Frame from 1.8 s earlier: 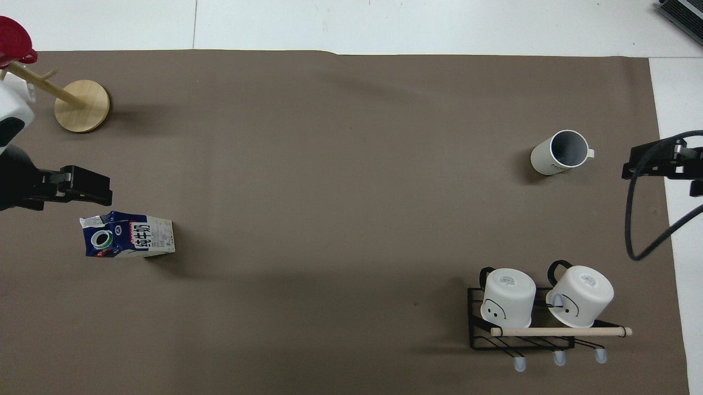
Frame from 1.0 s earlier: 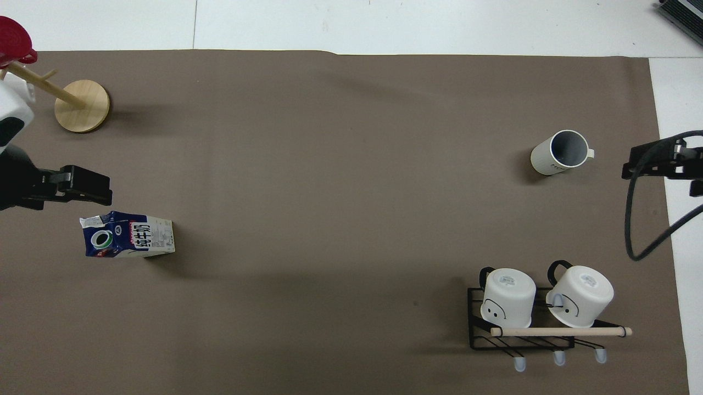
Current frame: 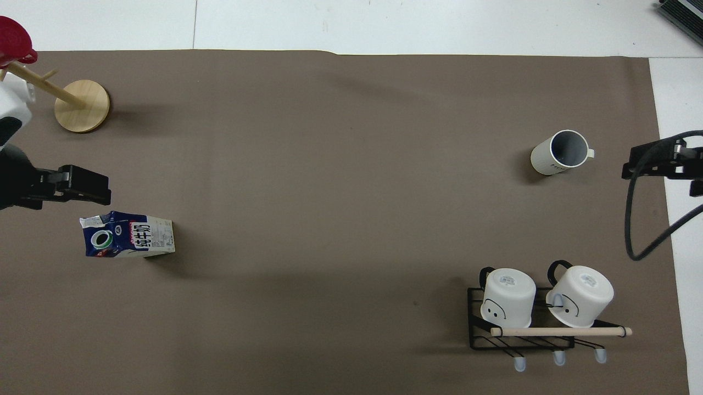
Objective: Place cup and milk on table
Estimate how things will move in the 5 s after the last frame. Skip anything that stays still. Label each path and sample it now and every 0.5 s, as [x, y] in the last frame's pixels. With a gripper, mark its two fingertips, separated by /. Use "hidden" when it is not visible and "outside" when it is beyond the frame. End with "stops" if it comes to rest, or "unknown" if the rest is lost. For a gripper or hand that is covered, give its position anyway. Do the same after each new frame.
robot's right gripper: [693, 188]/[628, 171] [693, 188]/[628, 171] [693, 188]/[628, 171] [694, 188]/[630, 172] [696, 168]/[633, 154] [657, 135]/[605, 127] [641, 121]/[593, 115] [607, 130]/[563, 126] [584, 143]/[542, 140] [562, 153]/[524, 153] [548, 153]/[533, 153]

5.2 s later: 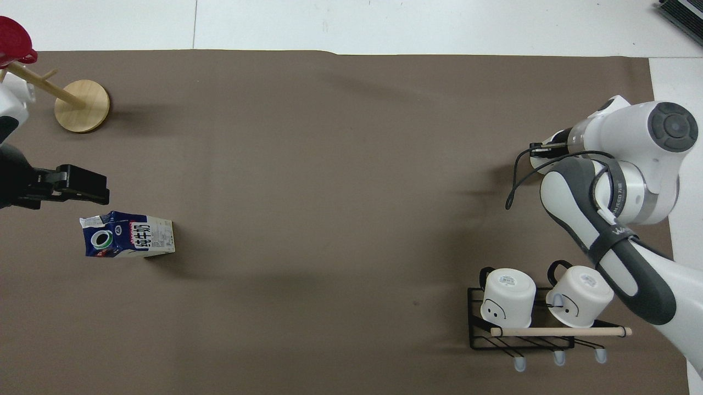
white cup with grey interior: [560, 151] [565, 144] [543, 138] hidden hidden [346, 222] [344, 224] hidden [344, 224] stops
robot's left gripper: [99, 196]/[34, 201] [99, 196]/[33, 201] [99, 196]/[33, 201] [99, 198]/[34, 203] [96, 199]/[31, 205] [95, 201]/[29, 206] [104, 226]/[39, 231] [113, 253]/[51, 259] [118, 247]/[63, 250] [104, 235]/[52, 237] [111, 233]/[59, 236]
robot's right gripper: [543, 153]/[538, 153] [546, 144]/[544, 144] [481, 139]/[479, 139] [401, 170]/[399, 170] [341, 211]/[339, 211] [326, 223]/[324, 223] [326, 224]/[319, 225] [352, 203]/[312, 203] [469, 167]/[420, 156] [588, 146]/[535, 131] [679, 152]/[615, 139]

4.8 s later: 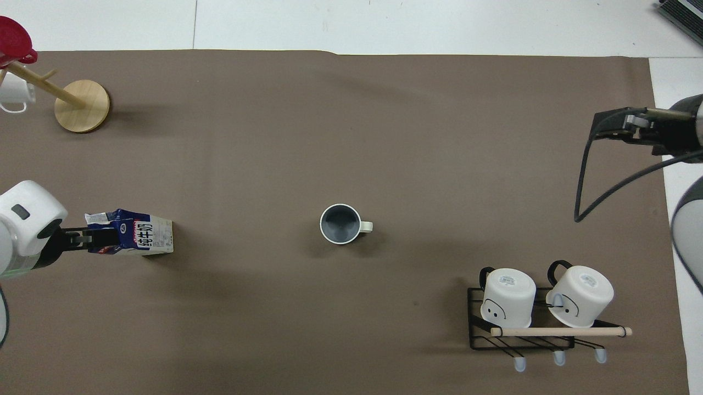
blue and white milk carton: [130, 233] [131, 232] [134, 237] [134, 237] [134, 237] [137, 235] [139, 234] [168, 230] [224, 229] [262, 224] [278, 221]
robot's left gripper: [109, 233]/[57, 236] [111, 229]/[59, 232] [112, 227]/[62, 231] [125, 220]/[77, 232] [132, 223]/[85, 236] [127, 226]/[96, 233] [123, 226]/[101, 232] [143, 224]/[122, 229] [228, 222]/[208, 226] [256, 209]/[236, 214] [277, 215]/[257, 218]
robot's right gripper: [658, 147]/[597, 133] [691, 166]/[623, 156] [674, 181]/[609, 170] stops

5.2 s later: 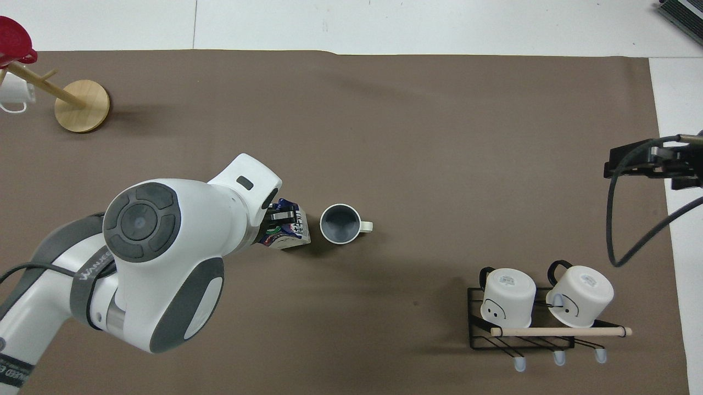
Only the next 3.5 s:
robot's left gripper: [279, 216]/[259, 219] [279, 217]/[260, 220] [286, 214]/[251, 219] [265, 208]/[212, 214] [170, 205]/[115, 207] [114, 218]/[57, 218] [91, 222]/[29, 223] [88, 224]/[25, 225]

